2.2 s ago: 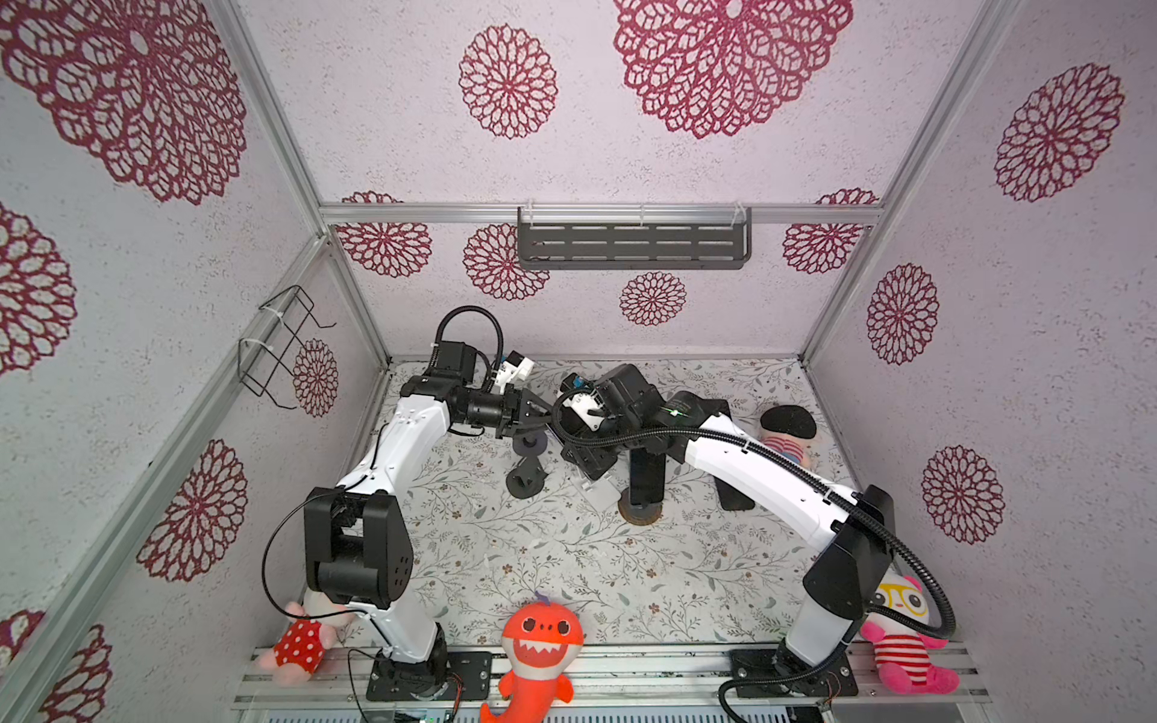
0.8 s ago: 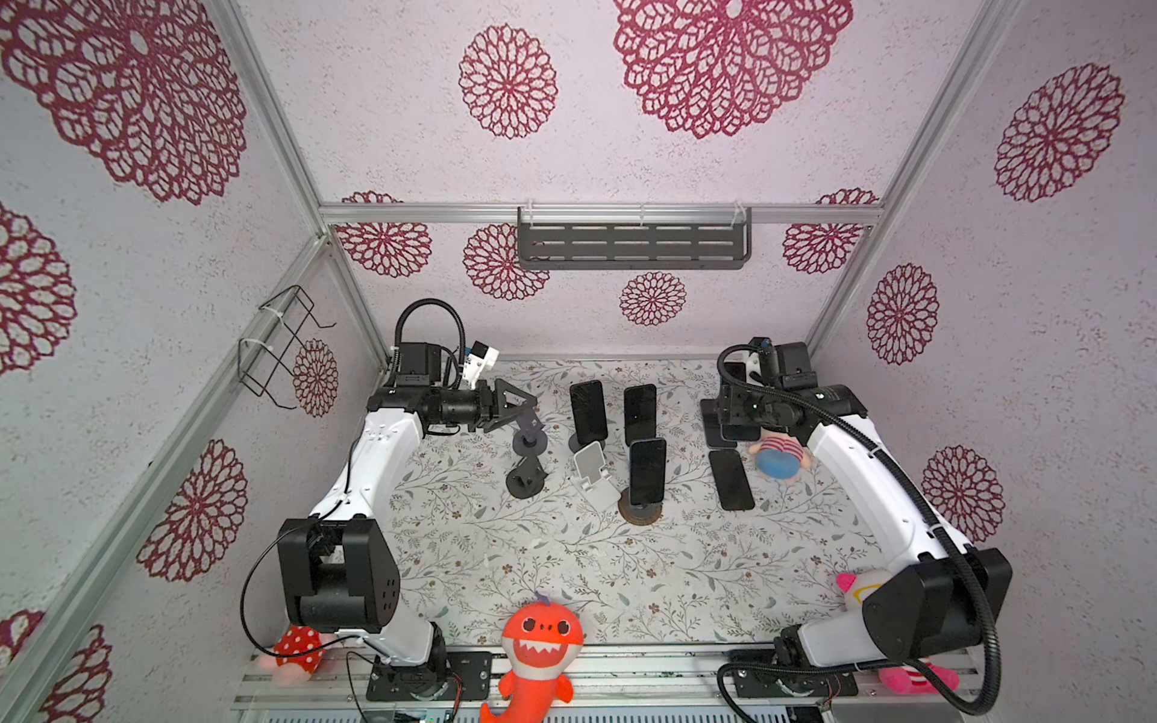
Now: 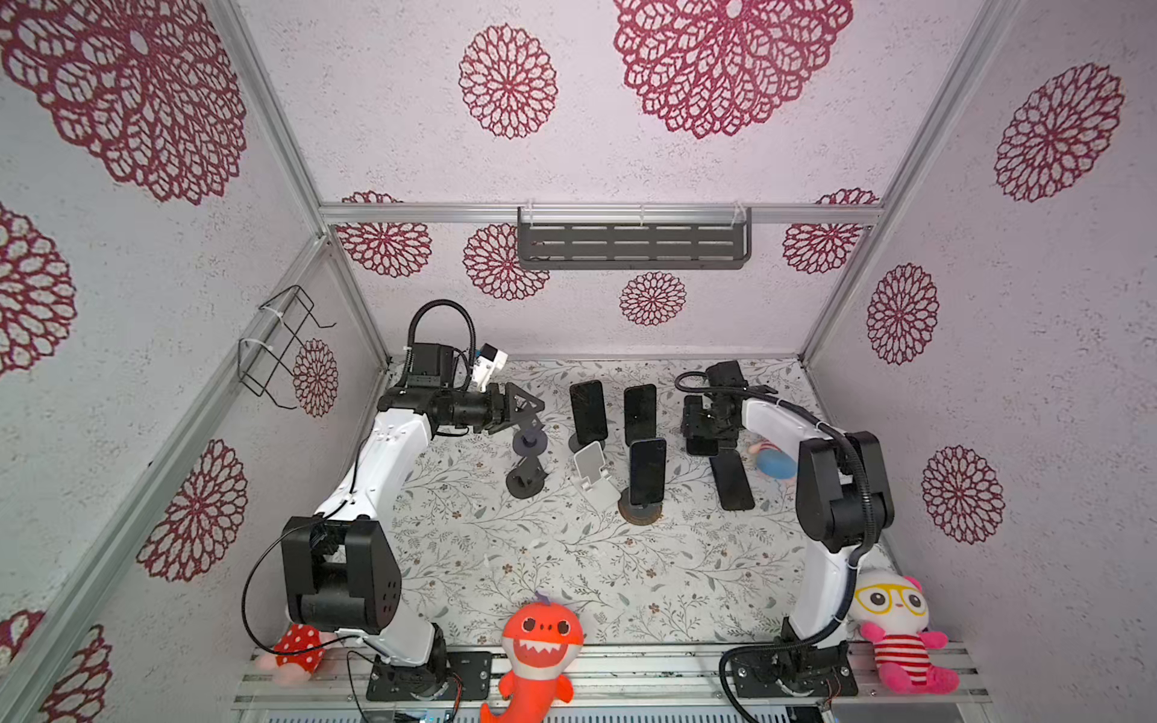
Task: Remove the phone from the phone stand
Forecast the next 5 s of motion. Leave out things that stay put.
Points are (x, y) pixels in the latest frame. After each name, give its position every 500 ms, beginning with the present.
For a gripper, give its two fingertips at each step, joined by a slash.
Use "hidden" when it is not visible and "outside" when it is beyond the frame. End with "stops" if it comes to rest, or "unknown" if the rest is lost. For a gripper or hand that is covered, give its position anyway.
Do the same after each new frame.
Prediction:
robot's left gripper: (529, 415)/(544, 406) (529, 420)/(544, 411) (529, 422)/(544, 413) (529, 422)/(544, 413) (529, 422)/(544, 413) (527, 419)/(544, 414) (574, 411)/(599, 425) (625, 438)/(646, 452) (631, 439)/(651, 451) stops
robot's right gripper: (683, 428)/(713, 430) (673, 426)/(701, 429) (669, 426)/(696, 427) (665, 427)/(697, 427) (666, 426)/(698, 426) (678, 409)/(719, 410) (695, 424)/(733, 426) (709, 465)/(741, 467) (709, 475)/(740, 476) stops

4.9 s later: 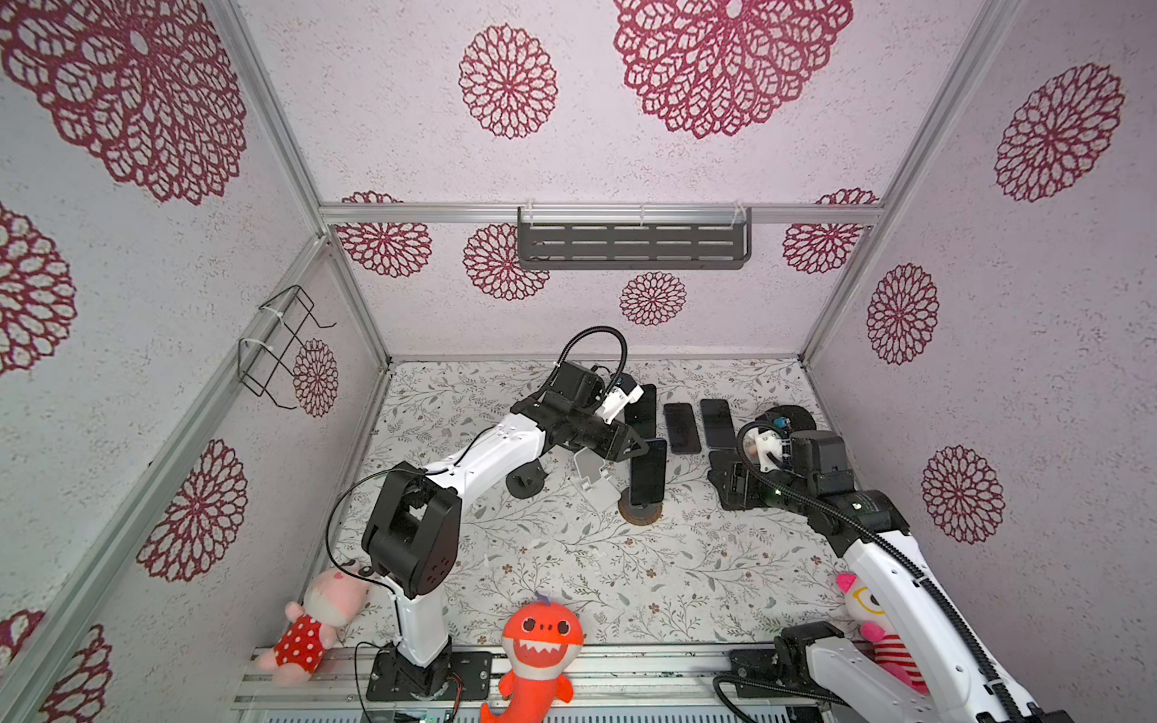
black smartphone: (647, 472) (647, 472) (651, 468) (651, 461) (633, 453) (617, 460) (611, 457) (609, 457) (609, 456) (612, 455) (624, 452)
robot's left gripper: (636, 443)/(647, 449) (637, 446)/(644, 450) (639, 448)/(642, 450) (637, 438)/(640, 439) (598, 420)/(601, 419) (595, 436)/(597, 435) (591, 432)/(593, 431) (590, 432)/(592, 430) (589, 431)/(592, 429) stops
robot's right gripper: (709, 475)/(740, 477) (709, 475)/(740, 477) (710, 475)/(741, 476) (712, 464)/(744, 465) (672, 439)/(704, 432) (617, 443)/(656, 432) (595, 461)/(632, 445) (591, 467)/(623, 451) stops

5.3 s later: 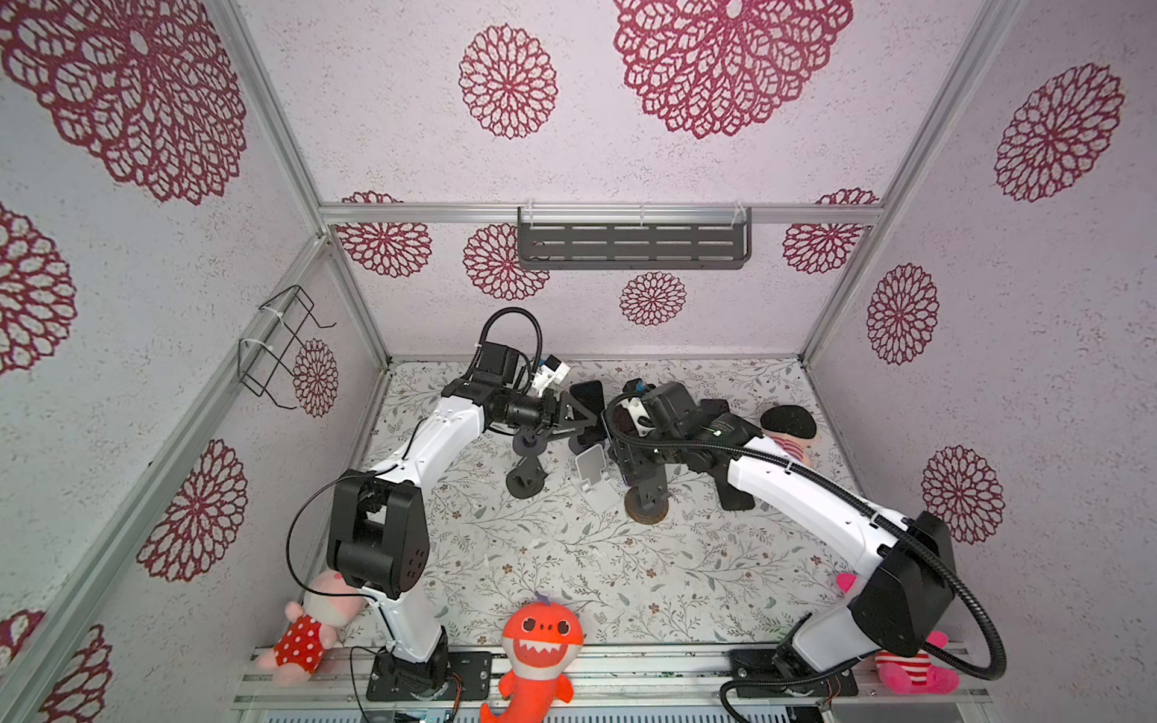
black smartphone: (631, 450) (706, 452) (723, 488) (721, 495) (714, 493) (705, 489) (697, 488) stops
grey phone stand with round wooden base: (647, 492) (647, 492) (647, 492) (647, 492) (648, 490) (656, 486) (642, 483) (580, 457) (503, 451) (466, 465) (466, 465)
robot's left gripper: (583, 429)/(595, 420) (582, 429)/(595, 422) (636, 443)/(656, 452) (640, 459)/(654, 465) (650, 467)/(652, 468) (655, 466)/(657, 467) (641, 459)/(643, 460) (567, 434)/(569, 434) (475, 431)/(476, 431) (445, 446)/(447, 445) (445, 446)/(446, 445)
robot's right gripper: (612, 453)/(643, 441) (690, 438)/(726, 435) (703, 490)/(738, 488) (701, 496)/(736, 495) (694, 493)/(728, 492) (686, 493)/(718, 491) stops

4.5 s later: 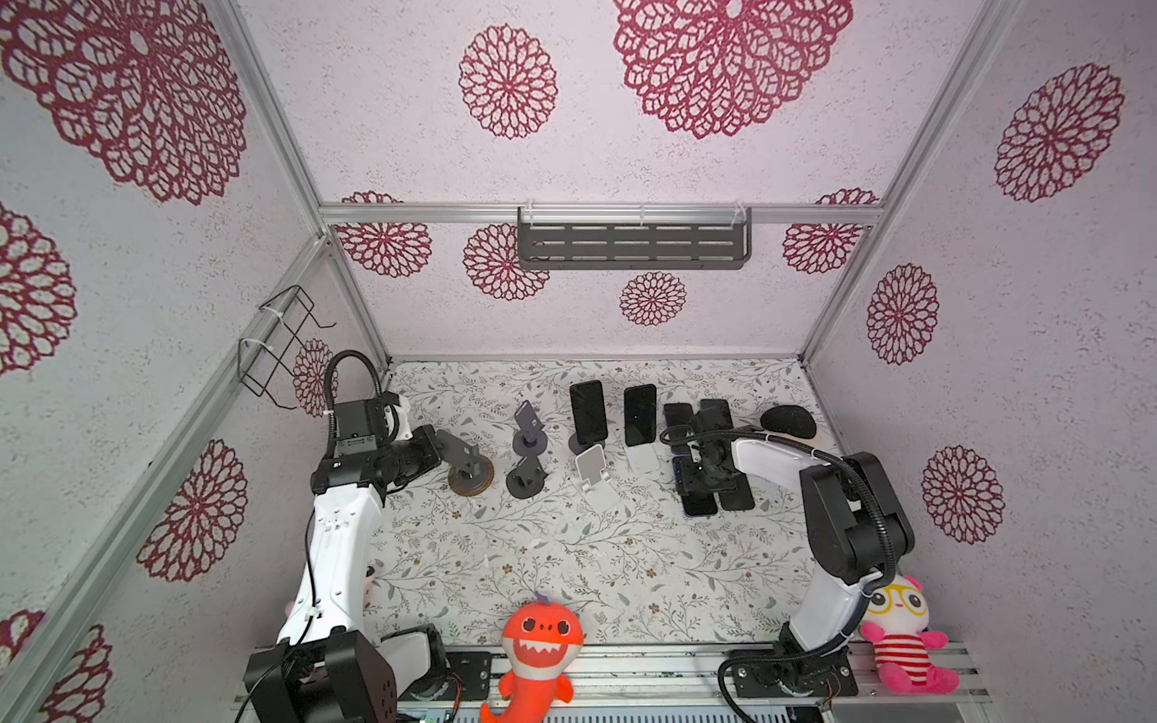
grey phone stand with round wooden base: (466, 465) (466, 465) (468, 466) (473, 458) (478, 436) (481, 427) (481, 427) (481, 427) (481, 427) hidden hidden
white phone stand: (593, 474) (593, 474) (593, 474) (593, 474) (593, 474) (593, 474) (593, 474) (593, 474) (592, 470) (585, 454) (562, 447)
robot's left gripper: (445, 446)/(447, 445) (445, 446)/(446, 445) (449, 448)/(450, 447) (459, 434)/(460, 433) (468, 407)/(471, 405) (456, 410)/(483, 398) (513, 382)/(541, 385) (570, 444)/(594, 450) (579, 455)/(595, 460) (587, 459)/(590, 460) (518, 419)/(521, 419)
robot's right gripper: (679, 488)/(711, 486) (680, 486)/(712, 485) (678, 476)/(716, 476) (686, 455)/(726, 457) (693, 465)/(733, 466) (698, 463)/(739, 465) (706, 470)/(746, 474) stops

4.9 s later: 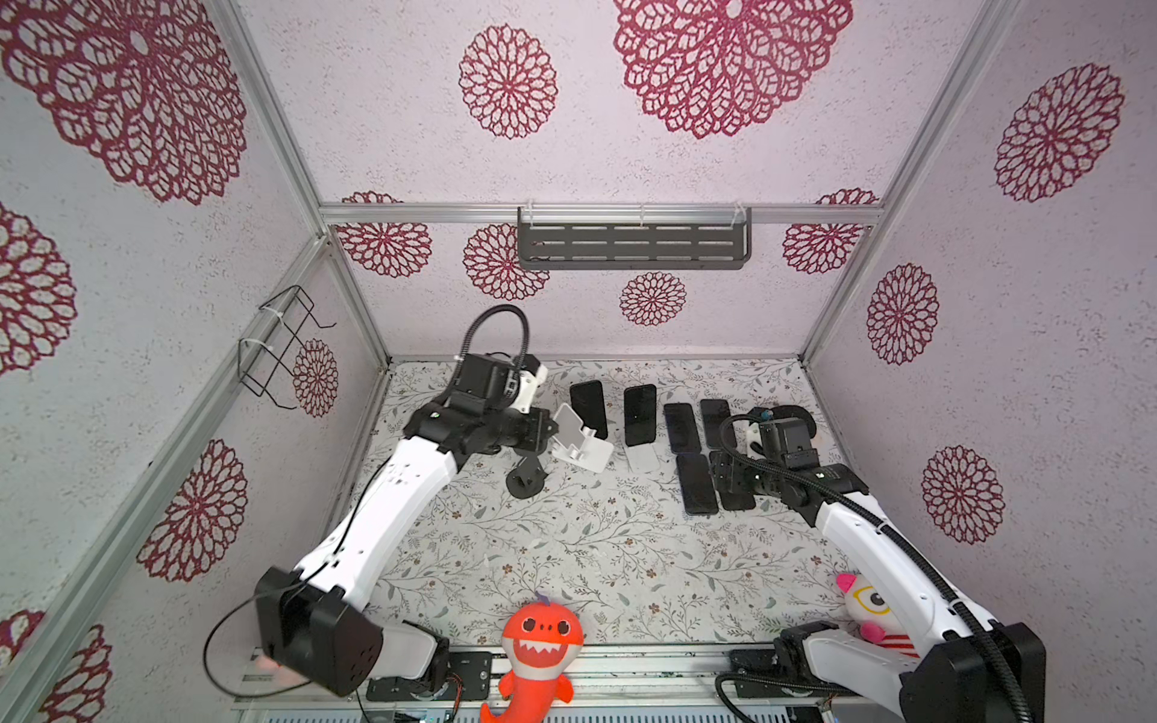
white phone stand: (580, 441) (491, 470) (479, 463) (479, 454) stops
robot's left gripper: (553, 428)/(555, 428) (447, 460)/(450, 459) (466, 449)/(469, 449) (466, 450)/(478, 447) (444, 430)/(472, 421) (461, 368)/(487, 361) (461, 395)/(486, 386) (457, 390)/(480, 380) stops
robot's right gripper: (712, 469)/(753, 472) (712, 470)/(753, 472) (713, 469)/(754, 471) (713, 469)/(754, 471) (707, 463)/(749, 467) (659, 433)/(702, 433) (635, 421)/(678, 423) (625, 418)/(666, 420) (622, 419)/(660, 419) stops

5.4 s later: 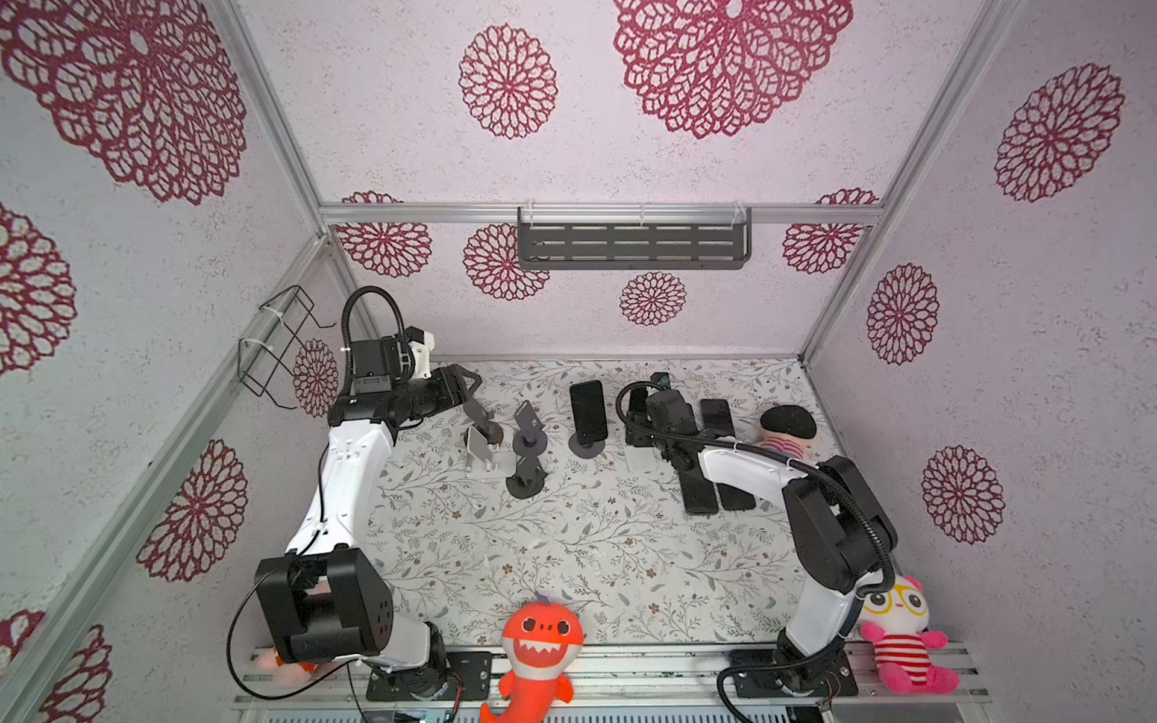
black smartphone: (642, 416) (647, 412) (664, 421) (673, 460) (673, 493) stops
robot's left gripper: (456, 390)/(479, 379) (457, 390)/(480, 380) (457, 391)/(480, 381) (457, 391)/(480, 381) (456, 393)/(479, 383) (456, 393)/(479, 383) (456, 392)/(479, 382) (456, 392)/(479, 382) (456, 392)/(479, 382) (457, 392)/(481, 384) (531, 381)/(557, 392)
robot's right gripper: (627, 419)/(658, 419) (631, 414)/(662, 413) (649, 421)/(682, 421) (661, 476)/(695, 474) (657, 501)/(689, 499) (652, 495)/(683, 494) (651, 495)/(683, 494) (650, 492)/(683, 492) (650, 491)/(684, 492) (655, 474)/(690, 475) (688, 460)/(722, 465)

